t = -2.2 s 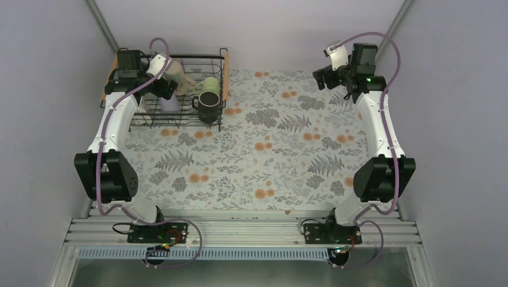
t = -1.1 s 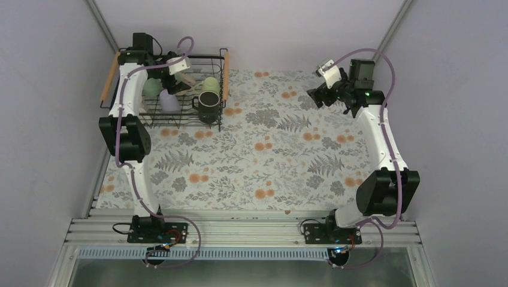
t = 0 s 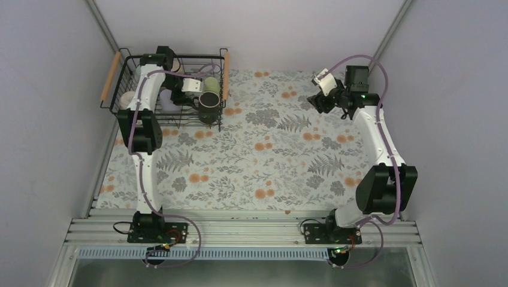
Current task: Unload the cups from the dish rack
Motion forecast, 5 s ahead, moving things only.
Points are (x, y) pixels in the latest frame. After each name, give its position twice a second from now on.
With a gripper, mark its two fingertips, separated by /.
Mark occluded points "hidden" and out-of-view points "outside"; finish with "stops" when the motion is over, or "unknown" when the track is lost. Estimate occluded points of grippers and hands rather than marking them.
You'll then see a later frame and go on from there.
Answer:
black mug: (208, 107) (208, 107) (208, 107) (208, 101) (210, 73) (236, 63) (256, 67) (264, 74) (268, 75) (271, 75) (273, 75)
robot's left gripper: (197, 91)/(195, 106) (200, 95)/(197, 106) (199, 100)/(199, 102) (198, 94)/(198, 97) (195, 65)/(196, 68) (233, 71)/(234, 74) (244, 63)/(245, 65) (255, 73)/(256, 76) (260, 78)/(260, 81) (264, 75)/(264, 78) (267, 77)/(267, 80)
robot's right gripper: (308, 99)/(320, 88) (308, 102)/(317, 94) (309, 101)/(316, 95) (309, 99)/(316, 92) (305, 93)/(313, 86) (293, 90)/(295, 82) (289, 100)/(287, 94) (291, 94)/(289, 85) (288, 89)/(285, 79) (283, 88)/(280, 81) (281, 88)/(280, 87)

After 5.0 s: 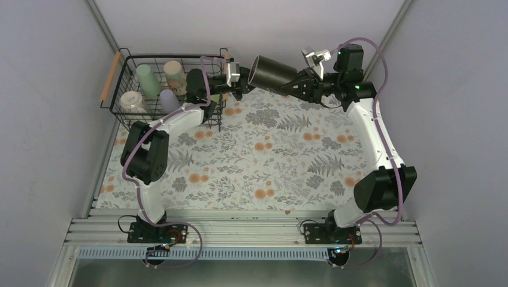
black mug: (273, 75) (278, 75) (297, 78) (322, 94) (345, 112) (353, 110) stops
robot's left gripper: (267, 77)/(267, 80) (267, 72)/(266, 102) (235, 52)/(240, 85) (203, 30)/(213, 63) (173, 63)/(178, 89) (170, 66)/(175, 90) (175, 64)/(181, 89) (191, 59)/(192, 83) (196, 70)/(194, 90) (200, 75)/(200, 90) (202, 81)/(201, 91)
robot's right gripper: (281, 88)/(280, 87) (287, 88)/(287, 87) (297, 85)/(297, 84) (325, 99)/(326, 98) (342, 114)/(343, 113) (350, 113)/(355, 110) (349, 96)/(369, 82) (309, 86)/(325, 67) (303, 95)/(317, 80) (301, 102)/(313, 88) (301, 102)/(312, 89)

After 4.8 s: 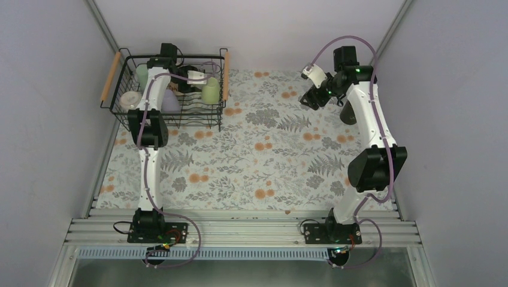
lime green mug: (210, 90) (210, 91) (209, 95) (207, 74) (216, 56) (232, 76) (242, 66) (250, 67) (253, 66) (256, 62) (262, 64)
robot's left gripper: (202, 79)/(201, 91) (201, 85)/(201, 88) (202, 86)/(202, 87) (197, 64)/(197, 65) (203, 49)/(203, 51) (227, 63)/(228, 64) (237, 52)/(238, 54) (247, 55)/(247, 56) (250, 57)/(250, 58) (254, 53)/(254, 54) (260, 57)/(260, 58)
robot's right gripper: (301, 102)/(313, 89) (301, 102)/(311, 89) (300, 102)/(311, 89) (297, 101)/(308, 89) (285, 88)/(289, 74) (282, 95)/(279, 83) (274, 110)/(280, 88) (269, 86)/(284, 65) (271, 82)/(287, 61) (270, 86)/(285, 67) (269, 79)/(286, 60)

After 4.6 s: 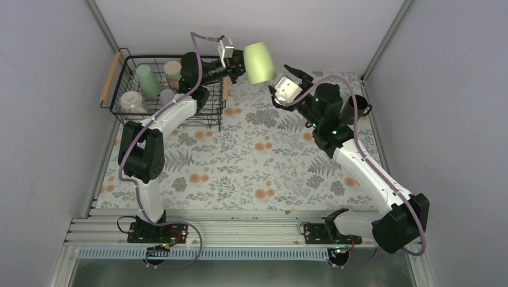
lime green mug: (259, 63) (263, 64) (267, 67) (267, 65) (268, 64) (285, 61) (312, 64) (318, 96) (321, 111) (321, 108) (321, 105)
robot's left gripper: (257, 55)/(257, 56) (261, 59)/(261, 60) (268, 65)/(268, 65) (270, 66)/(271, 67) (261, 63)/(265, 76) (243, 60)/(249, 78) (210, 36)/(227, 63) (175, 41)/(190, 67) (168, 45)/(182, 70) (169, 52)/(182, 77) (167, 49)/(181, 73)
robot's right gripper: (270, 86)/(286, 66) (270, 77)/(287, 57) (270, 72)/(281, 59) (276, 62)/(280, 57) (280, 54)/(282, 52) (293, 49)/(295, 47) (313, 70)/(314, 69) (321, 102)/(322, 101) (329, 106)/(330, 105) (328, 102)/(331, 98) (328, 96)/(337, 87)

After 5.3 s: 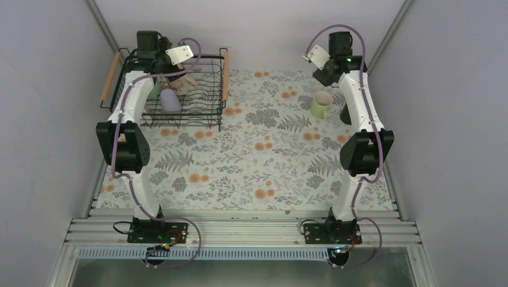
cream floral mug: (178, 78) (178, 78) (178, 78) (178, 78) (178, 78) (181, 70) (192, 46) (223, 69) (240, 67) (245, 67) (248, 66)
robot's left gripper: (171, 45)/(184, 68) (186, 54)/(187, 76) (192, 70)/(190, 88) (195, 78)/(193, 90) (195, 81)/(195, 84) (197, 72)/(197, 75) (200, 29)/(201, 33) (229, 52)/(231, 56) (240, 46)/(242, 51) (252, 52)/(253, 56) (251, 46)/(252, 50)
robot's right gripper: (320, 77)/(331, 64) (302, 89)/(310, 76) (300, 101)/(307, 89) (299, 104)/(306, 94) (299, 104)/(306, 93) (296, 99)/(303, 89) (283, 97)/(290, 81) (276, 99)/(277, 78) (270, 95)/(268, 77) (260, 85)/(262, 70) (257, 79)/(259, 72)

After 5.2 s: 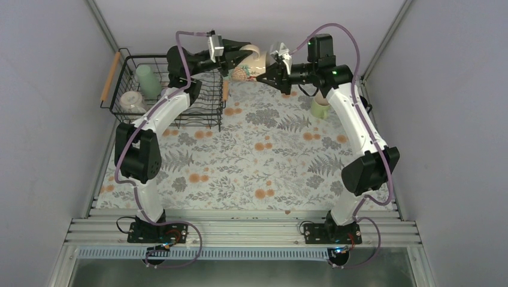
cream floral mug: (248, 65) (256, 74) (289, 101) (341, 127) (362, 135) stops
robot's left gripper: (251, 46)/(252, 50) (250, 40)/(255, 71) (229, 28)/(239, 62) (185, 18)/(204, 45) (154, 30)/(174, 53) (153, 39)/(172, 60) (152, 53)/(167, 74) (158, 80)/(168, 99) (163, 91)/(170, 106) (168, 91)/(173, 105) (173, 91)/(177, 103)
robot's right gripper: (257, 78)/(258, 76) (264, 85)/(265, 84) (300, 111)/(301, 110) (347, 131)/(348, 130) (365, 142)/(366, 141) (359, 142)/(375, 130) (339, 121)/(355, 100) (310, 123)/(323, 102) (304, 127)/(317, 108) stops

